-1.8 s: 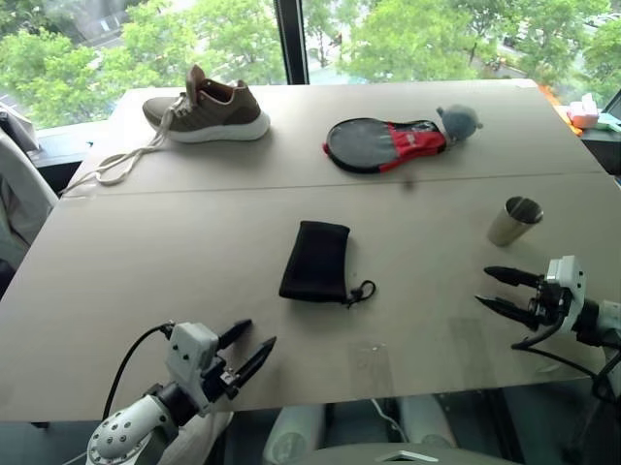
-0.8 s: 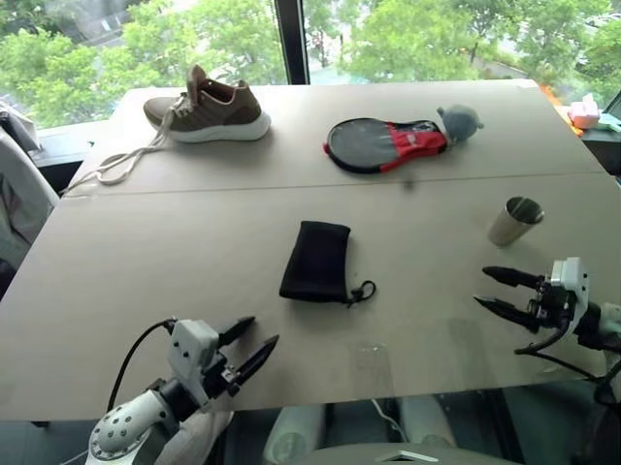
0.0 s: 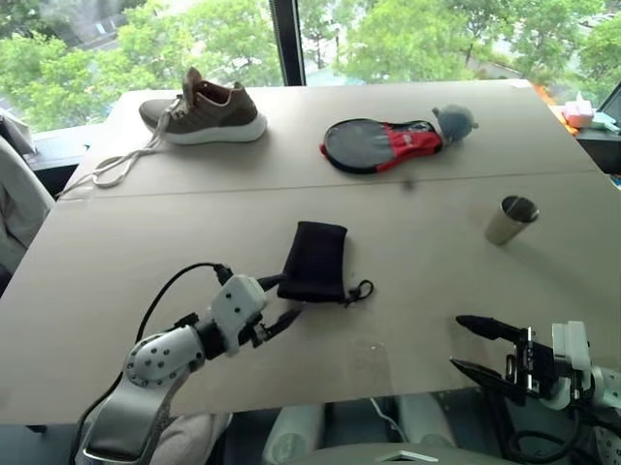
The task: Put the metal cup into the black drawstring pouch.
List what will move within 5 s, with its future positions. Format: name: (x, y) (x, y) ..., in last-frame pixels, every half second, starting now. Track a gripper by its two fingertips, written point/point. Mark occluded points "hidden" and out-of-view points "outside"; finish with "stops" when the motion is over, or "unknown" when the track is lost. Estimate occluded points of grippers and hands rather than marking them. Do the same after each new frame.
black drawstring pouch: (316, 263) (318, 256) (318, 243) (336, 213) (341, 209) (327, 212) (330, 207) (330, 204) (328, 204) (321, 178) (334, 189)
metal cup: (515, 221) (515, 221) (515, 221) (515, 221) (515, 221) (520, 222) (425, 200) (381, 199) (363, 211) (352, 185) (362, 190)
left gripper: (287, 276)/(302, 309) (298, 263)/(311, 290) (310, 257)/(316, 265) (326, 212)/(330, 217) (330, 207)/(334, 211) (319, 214)/(323, 219) (325, 207)/(329, 211) (336, 202)/(339, 206) (348, 201)/(351, 205) (354, 199)/(358, 202) (363, 203)/(367, 207)
right gripper: (455, 318)/(449, 359) (456, 305)/(446, 342) (459, 270)/(445, 305) (493, 198)/(471, 229) (508, 204)/(502, 230) (519, 213)/(510, 235) (421, 203)/(414, 217) (375, 206)/(368, 216) (361, 223)/(355, 232) (358, 192)/(352, 200) (367, 191)/(360, 199)

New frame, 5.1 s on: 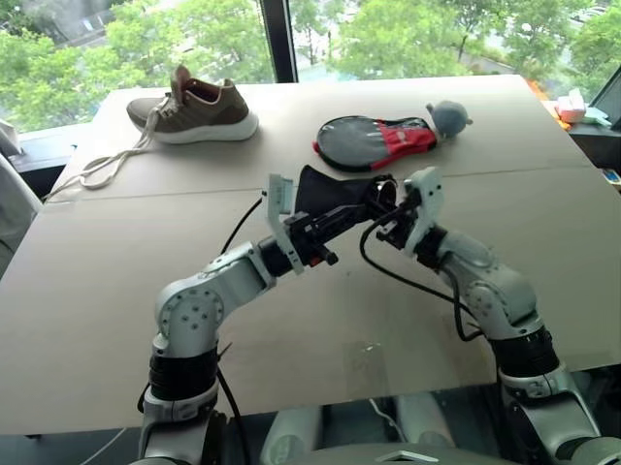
black drawstring pouch: (338, 194) (339, 213) (362, 231) (367, 234) (366, 234) (364, 228) (361, 218) (379, 209) (390, 204) (383, 204) (376, 204)
metal cup: (364, 194) hidden (369, 232) (372, 235) (371, 236) (369, 229) (367, 217) (386, 207) hidden hidden hidden
left gripper: (365, 204)/(369, 208) (361, 197)/(366, 201) (358, 208)/(362, 213) (361, 211)/(365, 216) (361, 211)/(365, 216) (357, 206)/(361, 211) (350, 198)/(356, 202) (345, 186)/(358, 189) (352, 158)/(372, 162) (368, 149)/(384, 153) (383, 139)/(395, 144)
right gripper: (369, 194)/(362, 202) (352, 219)/(345, 229) (378, 229)/(375, 252) (418, 201)/(409, 217) (413, 218)/(408, 238) (417, 203)/(412, 218) (433, 167)/(429, 179) (441, 111)/(435, 120) (414, 63)/(408, 73) (395, 61)/(390, 71) (377, 59)/(372, 70)

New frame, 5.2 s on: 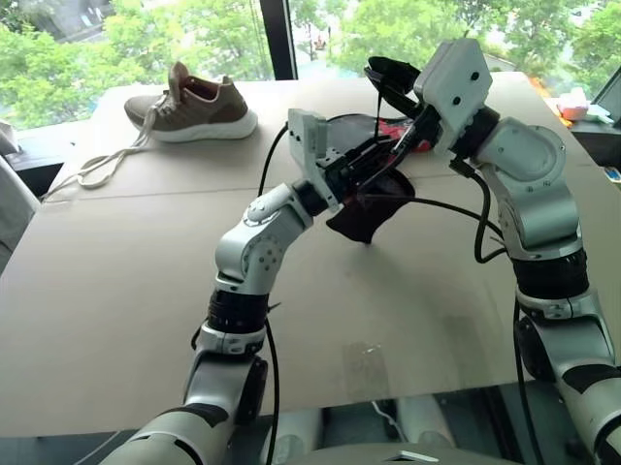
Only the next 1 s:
black drawstring pouch: (373, 204) (416, 175) (472, 141)
left gripper: (389, 136)/(400, 140) (383, 165)/(398, 174) (381, 183)/(403, 198)

